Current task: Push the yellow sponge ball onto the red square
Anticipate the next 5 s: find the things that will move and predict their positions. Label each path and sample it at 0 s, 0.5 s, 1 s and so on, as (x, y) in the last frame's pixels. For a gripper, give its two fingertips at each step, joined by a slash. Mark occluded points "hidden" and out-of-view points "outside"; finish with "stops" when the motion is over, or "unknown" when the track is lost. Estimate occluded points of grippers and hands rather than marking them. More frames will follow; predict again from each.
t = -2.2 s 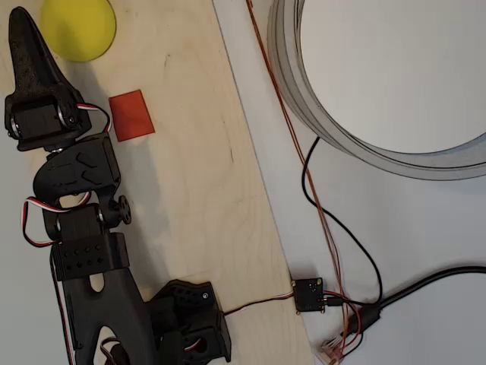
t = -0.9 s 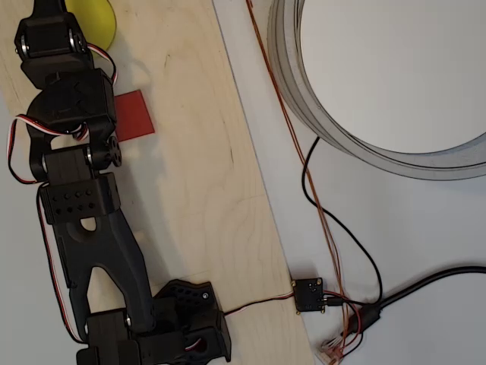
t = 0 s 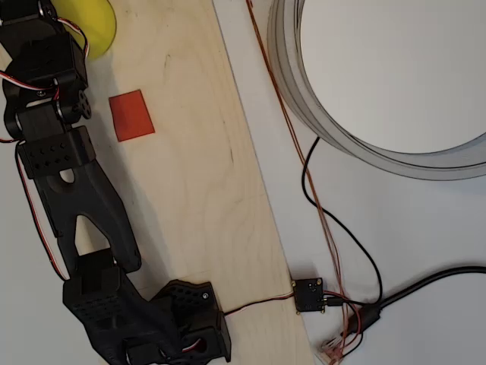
yellow sponge ball: (77, 24) (77, 24) (77, 24) (79, 27) (81, 30) (88, 48) (92, 59) (98, 75) (102, 91) (105, 103) (107, 111)
gripper: outside outside outside outside (76, 11)/outside (85, 34)/(88, 12) (88, 44)/(91, 22) (94, 64)/(97, 42) (99, 82)/(103, 62) (103, 98)/(107, 79) (107, 112)/(111, 93)

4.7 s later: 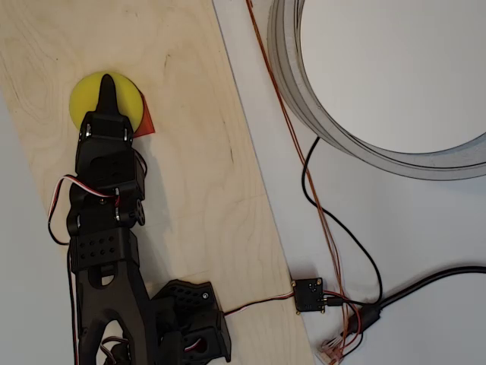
yellow sponge ball: (106, 107) (108, 114) (109, 118) (108, 118) (108, 118) (108, 118) (113, 118) (122, 117) (127, 117) (133, 117) (134, 117)
gripper: (105, 105)/(109, 86) (107, 116)/(112, 97) (103, 109)/(106, 89) (95, 99)/(95, 79) (60, 103)/(62, 82) (60, 102)/(63, 82) (69, 99)/(72, 80) (81, 95)/(83, 76) (89, 92)/(92, 73) (73, 95)/(76, 76) (44, 50)/(35, 45)

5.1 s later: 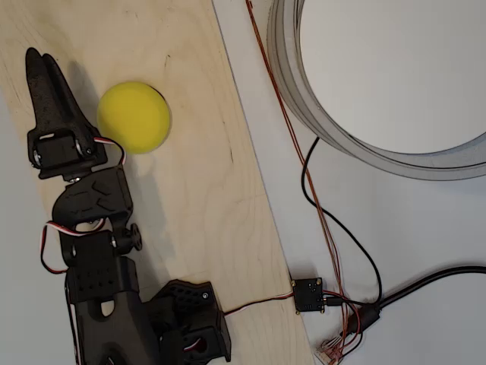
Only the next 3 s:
gripper: (43, 48)/(33, 44) (14, 49)/outside (17, 51)/outside (20, 40)/(18, 40) (4, 35)/outside (16, 26)/outside (2, 25)/outside

